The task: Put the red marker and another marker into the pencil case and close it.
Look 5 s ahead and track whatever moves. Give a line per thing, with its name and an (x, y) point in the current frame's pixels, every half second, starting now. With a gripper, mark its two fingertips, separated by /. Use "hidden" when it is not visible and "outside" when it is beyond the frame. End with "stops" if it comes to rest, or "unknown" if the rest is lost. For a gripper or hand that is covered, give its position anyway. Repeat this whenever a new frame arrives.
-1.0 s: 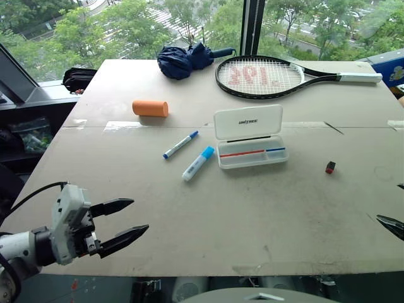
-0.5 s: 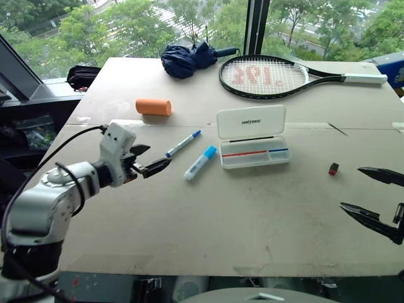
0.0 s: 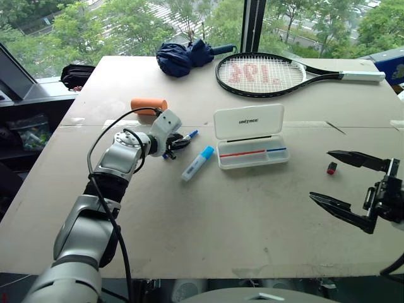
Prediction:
thin white marker with dark blue cap: (181, 145) (184, 142) (236, 139) (245, 143) (249, 145) (251, 144) stops
light blue highlighter: (198, 163) (203, 162) (198, 163) (198, 163) (202, 162) (206, 163) (236, 149) (257, 155) stops
white plastic pencil case: (251, 137) (257, 136) (252, 136) (251, 136) (256, 136) (259, 136) stops
left gripper: (183, 136)/(191, 141) (191, 135)/(196, 140) (241, 135)/(245, 140) (249, 126)/(253, 139) (206, 147)/(216, 160) (199, 162)/(207, 169) (226, 147)/(231, 157) (246, 151)/(251, 162) (247, 150)/(252, 164) (245, 143)/(252, 162) (229, 162)/(232, 188)
right gripper: (326, 152)/(309, 194) (345, 164)/(322, 198) (353, 167)/(325, 200) (355, 171)/(325, 205) (337, 168)/(313, 204) (333, 171)/(312, 208) (345, 181)/(321, 216) (354, 187)/(327, 221) (354, 189)/(327, 223) (353, 174)/(324, 201) (343, 165)/(318, 170)

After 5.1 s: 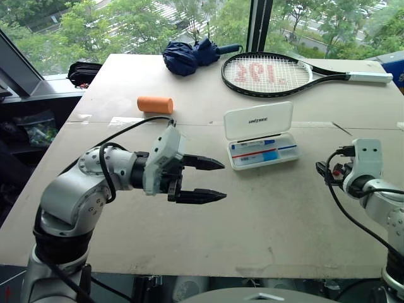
light blue highlighter: (258, 158) (255, 157) (253, 157) (253, 155) (253, 153) (251, 152) (250, 152) (250, 152) (250, 152) hidden hidden
small red and black marker: (338, 170) (336, 167) (311, 157) (291, 152) (286, 154) (283, 155) (283, 155) (283, 155) (283, 155) hidden hidden
white plastic pencil case: (261, 136) (257, 135) (255, 135) (257, 134) (262, 133) (261, 133) (260, 133) (260, 138) (259, 146) (260, 148) (263, 148)
left gripper: (225, 167)/(227, 195) (230, 167)/(233, 198) (222, 167)/(229, 195) (215, 167)/(224, 195) (211, 168)/(222, 196) (212, 165)/(224, 192) (213, 162)/(226, 187) (207, 158)/(221, 181) (196, 156)/(213, 179) (186, 172)/(201, 195) (163, 193)/(176, 213)
right gripper: (341, 164)/(317, 163) (339, 162)/(329, 169) (310, 152)/(306, 159) (289, 143)/(285, 153) (285, 135)/(279, 154) (301, 124)/(301, 135) (299, 109)/(298, 111) (284, 112)/(283, 114) (274, 129)/(273, 132) (277, 148)/(275, 155) (339, 170)/(324, 198)

